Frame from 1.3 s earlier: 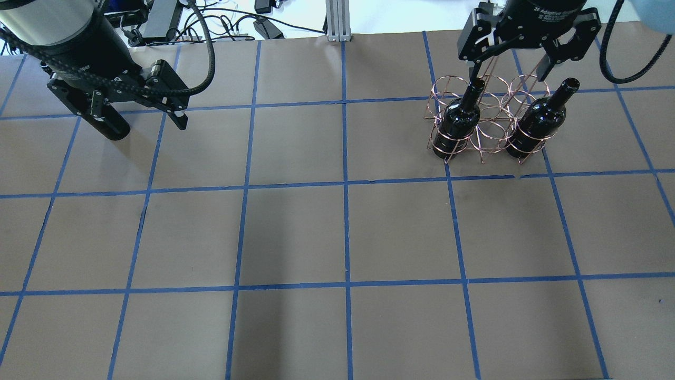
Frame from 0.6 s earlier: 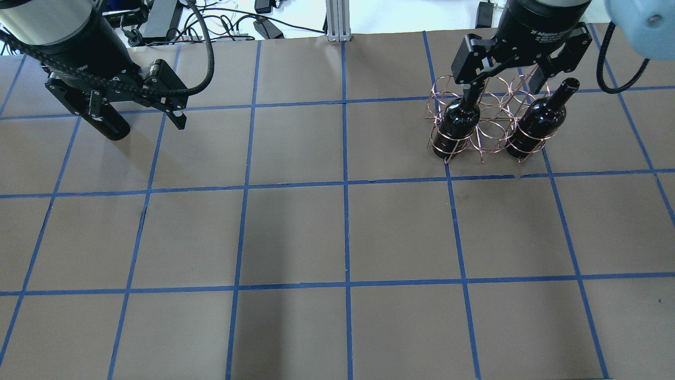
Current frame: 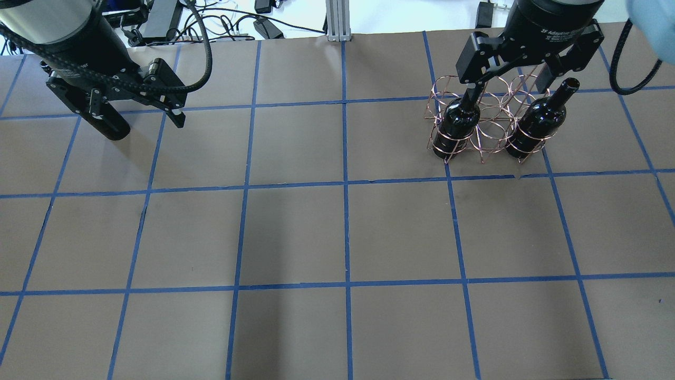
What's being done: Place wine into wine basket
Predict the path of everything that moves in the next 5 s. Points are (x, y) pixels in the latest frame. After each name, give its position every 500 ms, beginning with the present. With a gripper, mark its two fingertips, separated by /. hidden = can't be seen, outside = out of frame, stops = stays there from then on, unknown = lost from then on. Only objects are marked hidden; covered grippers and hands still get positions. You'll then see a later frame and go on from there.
robot's left gripper: (124, 126)/(180, 123) (123, 127)/(179, 123) (99, 126)/(156, 119) (44, 98)/(96, 91) (1, 82)/(48, 78) (9, 75)/(52, 72) (29, 76)/(69, 73) (39, 80)/(77, 75) (41, 75)/(77, 72) (45, 78)/(76, 75) (54, 76)/(68, 76)
robot's right gripper: (471, 94)/(533, 88) (471, 94)/(534, 88) (472, 94)/(535, 88) (473, 81)/(537, 77) (473, 73)/(539, 71) (470, 89)/(533, 86) (473, 87)/(538, 84) (476, 90)/(541, 86) (469, 103)/(534, 99) (466, 107)/(531, 103) (466, 108)/(531, 104)

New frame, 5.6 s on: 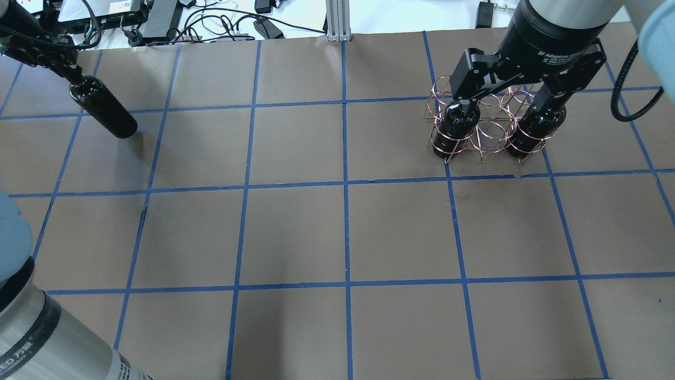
dark wine bottle: (100, 103) (185, 110) (235, 137) (281, 167) (284, 171) stops
robot's left gripper: (79, 72)/(92, 71) (156, 78)/(170, 75) (235, 110)/(249, 108) (267, 138)/(282, 138) (266, 141)/(287, 140) (250, 128)/(296, 126) (194, 100)/(243, 94) (105, 90)/(157, 84) (70, 93)/(125, 88) (64, 97)/(121, 92) (62, 99)/(119, 93)
robot's right gripper: (465, 109)/(530, 104) (464, 110)/(527, 105) (464, 116)/(526, 112) (463, 118)/(526, 114) (464, 118)/(526, 114) (463, 115)/(525, 112) (399, 110)/(454, 111) (315, 128)/(364, 137) (255, 125)/(302, 140) (252, 142)/(297, 148) (261, 161)/(300, 161)

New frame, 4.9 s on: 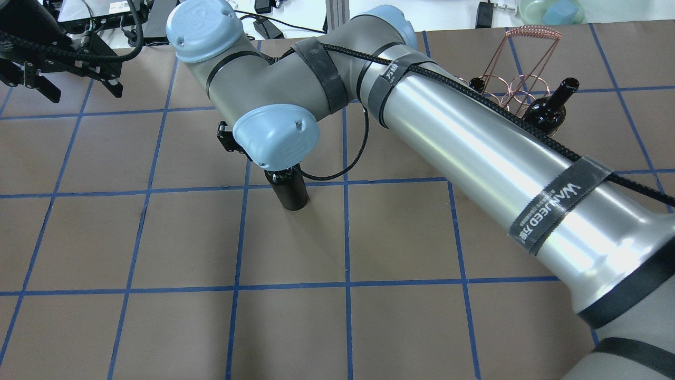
dark wine bottle: (285, 174) (285, 175) (286, 175) (287, 175) (288, 176) (289, 177) (303, 173) (420, 184) (527, 180) (549, 116) (529, 97)
robot's left gripper: (61, 98)/(118, 93) (64, 99)/(121, 93) (70, 98)/(126, 93) (74, 100)/(129, 93) (73, 102)/(128, 96) (74, 104)/(129, 98) (73, 105)/(128, 98) (73, 108)/(128, 101) stops
robot's right gripper: (259, 159)/(301, 159) (276, 164)/(288, 164) (277, 163)/(286, 163) (269, 158)/(295, 157) (273, 148)/(296, 148) (276, 149)/(292, 149) (313, 137)/(329, 136) (432, 156)/(450, 153) (536, 138)/(555, 134) (556, 55)/(576, 51) (536, 35)/(554, 32)

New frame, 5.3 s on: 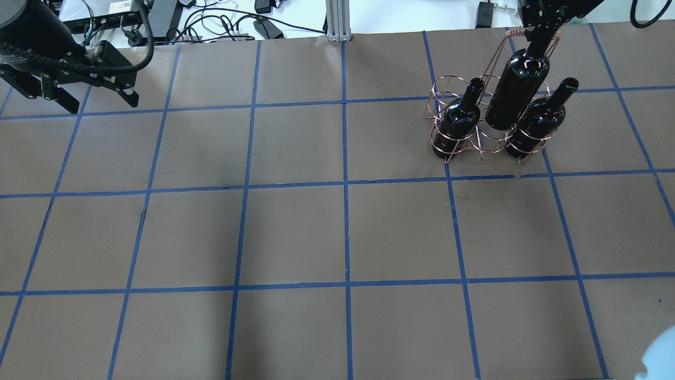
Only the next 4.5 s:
dark wine bottle: (518, 85) (513, 91) (507, 103) (501, 115) (499, 120) stops
robot's left gripper: (79, 109)/(134, 102) (93, 110)/(149, 101) (122, 115)/(179, 108) (126, 121)/(182, 114) stops
robot's right gripper: (528, 36)/(545, 33) (521, 43)/(538, 40) (509, 64)/(524, 61) (504, 73)/(520, 70) (496, 66)/(535, 59) (512, 69)/(559, 62) (479, 89)/(533, 83) (468, 115)/(527, 108) stops

